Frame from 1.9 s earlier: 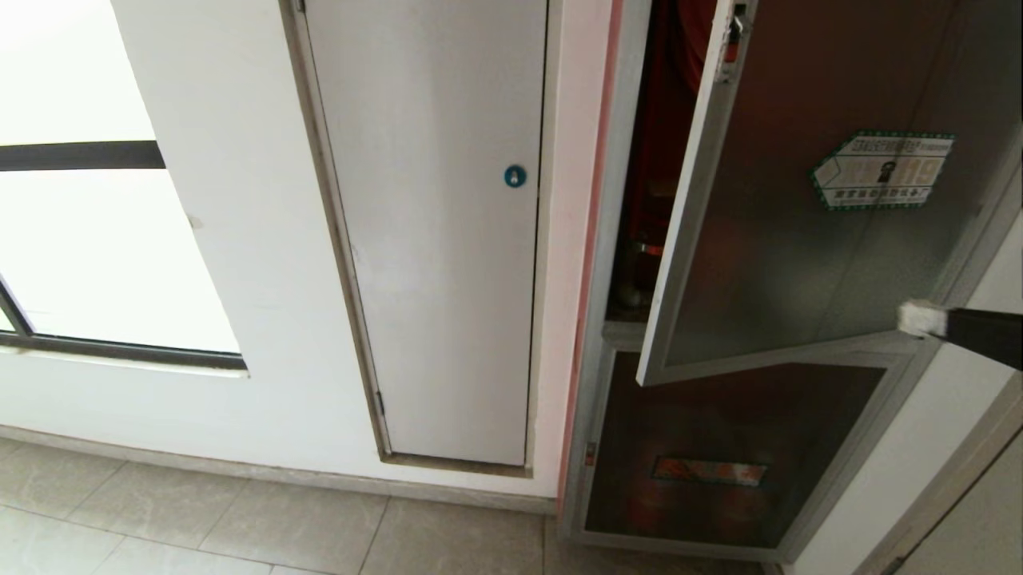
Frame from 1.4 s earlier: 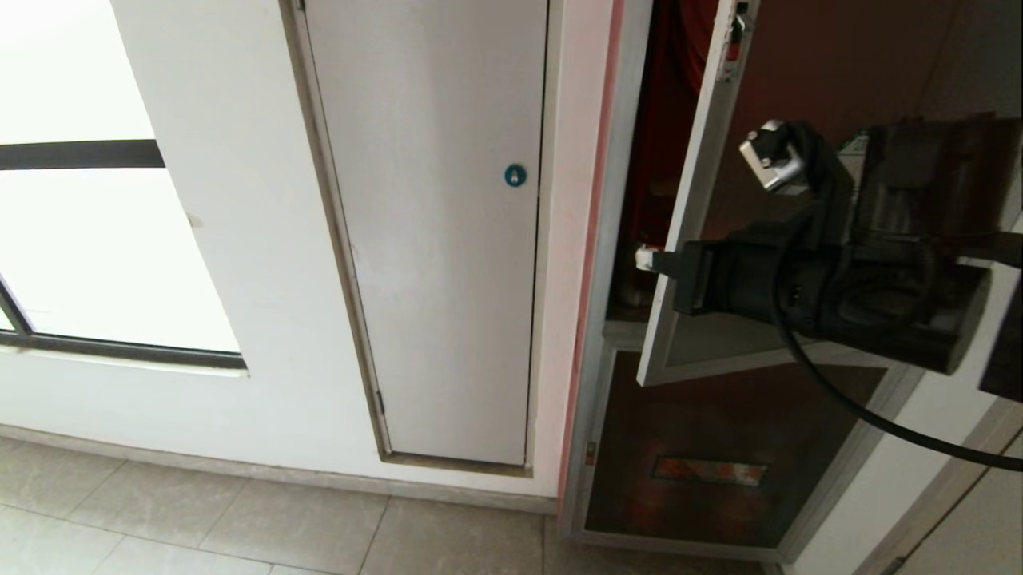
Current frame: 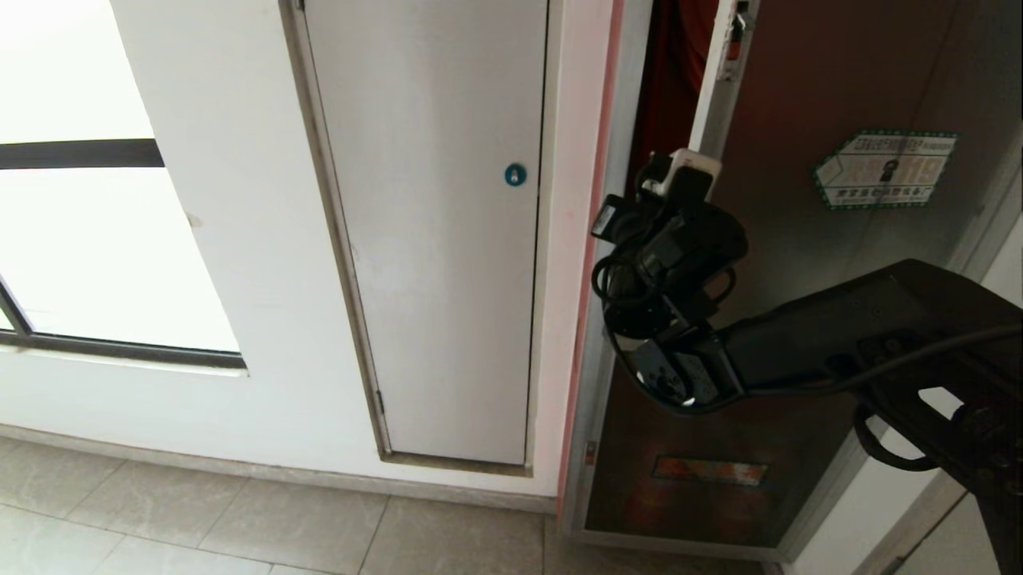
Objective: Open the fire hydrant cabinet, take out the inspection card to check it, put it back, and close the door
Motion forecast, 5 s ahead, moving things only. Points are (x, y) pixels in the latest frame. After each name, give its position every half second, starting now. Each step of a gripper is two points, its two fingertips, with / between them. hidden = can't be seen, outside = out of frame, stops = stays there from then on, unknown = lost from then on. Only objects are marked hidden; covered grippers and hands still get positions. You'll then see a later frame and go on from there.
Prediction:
frosted glass cabinet door: (838, 172) (838, 172) (838, 172) (841, 173) (849, 177) (862, 184) (873, 190) stops
robot's right gripper: (641, 184)/(643, 185) (659, 165)/(660, 166) (677, 159)/(678, 160) (690, 155)/(692, 155) (707, 158)/(709, 158) (735, 160)/(737, 160) (772, 145)/(774, 146) (836, 133)/(839, 134) (760, 176)/(763, 176) (743, 171)/(745, 171) (762, 180)/(764, 180)

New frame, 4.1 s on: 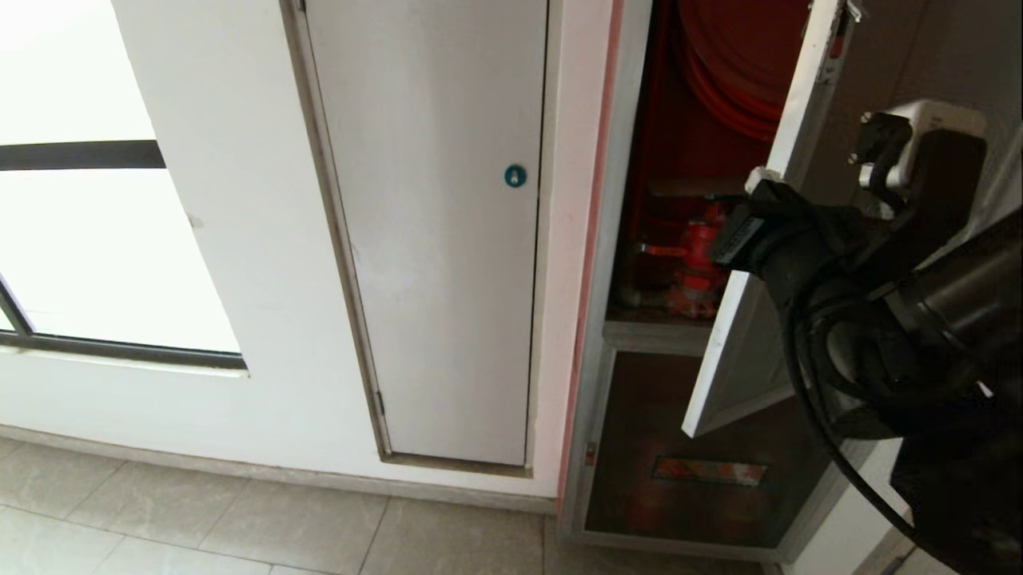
frosted glass cabinet door: (874, 192) (875, 192) (881, 195) (895, 206) (909, 239) (922, 277) (935, 316) (957, 338) (980, 359) (981, 327) (983, 295)
robot's right gripper: (747, 175)/(750, 175) (746, 176)/(748, 176) (769, 181)/(771, 181) (805, 183)/(807, 183) (874, 180)/(876, 181) (946, 184)/(949, 185) (1009, 192)/(1012, 193) outside outside stops

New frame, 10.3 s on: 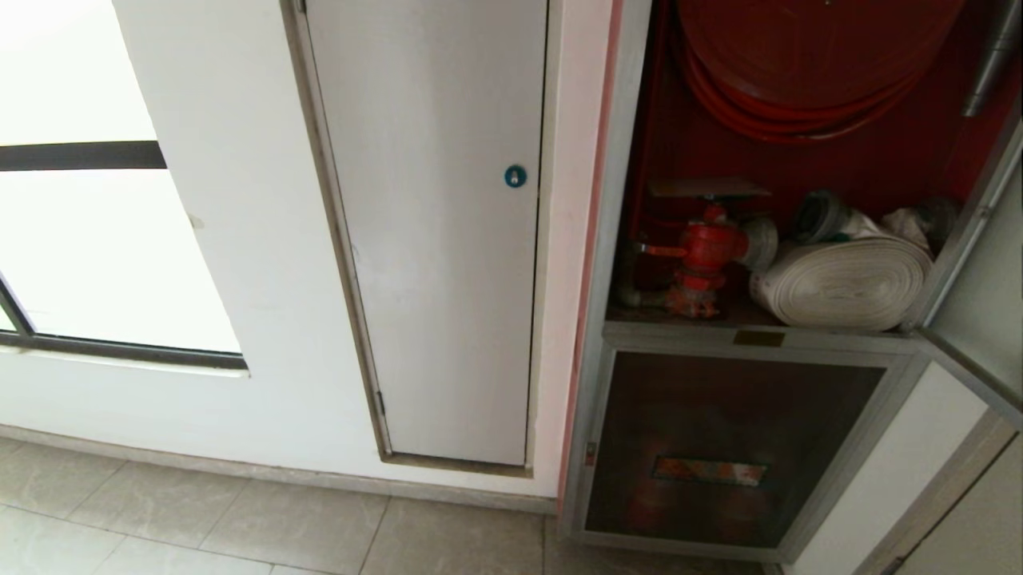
frosted glass cabinet door: (983, 291) (985, 296) (997, 327) (1009, 361) hidden hidden hidden hidden hidden hidden hidden
inspection card in plastic sleeve: (710, 188) (712, 190) (728, 198) (761, 214) (805, 235) (856, 260) (886, 275) stops
robot's right gripper: outside outside outside outside outside outside outside outside outside outside (931, 338)/(933, 358)

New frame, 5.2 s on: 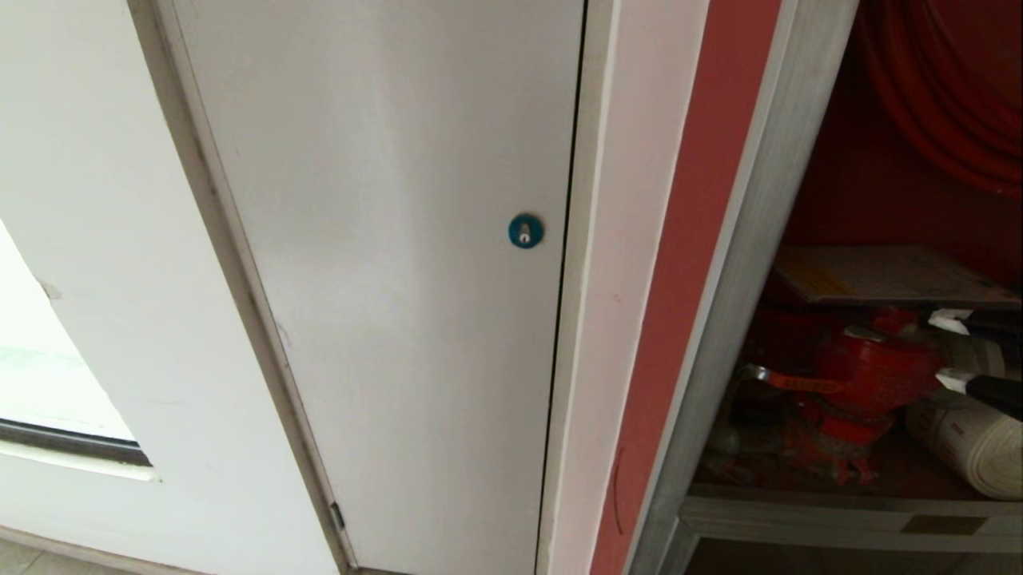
inspection card in plastic sleeve: (886, 275) (886, 275) (886, 275) (886, 275) (880, 270) (881, 271) (926, 283) (983, 283) (979, 369) (945, 431) (866, 325)
robot's right gripper: (923, 317)/(930, 367) (874, 272)/(888, 354) (838, 246)/(857, 333) (834, 244)/(852, 318) (837, 284)/(838, 286) (842, 286)/(842, 288) (928, 296)/(928, 299) outside outside outside (960, 498)/(958, 495)

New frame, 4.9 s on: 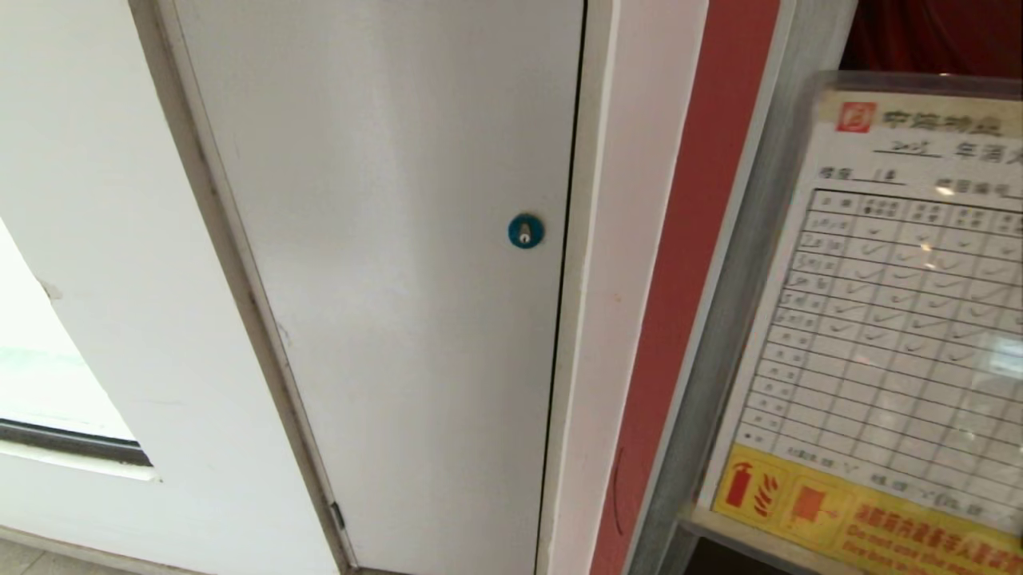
inspection card in plastic sleeve: (887, 327) (730, 309) (630, 294) (616, 330) (643, 355) (673, 363) (703, 303) (636, 327) (569, 351) (549, 382) (595, 407)
robot's right gripper: (997, 510)/(994, 506) (738, 428)/(737, 425) (657, 415)/(657, 413) (655, 468)/(654, 464) (694, 565)/(692, 559) outside outside (709, 528)/(704, 522) (632, 543)/(629, 538) outside outside

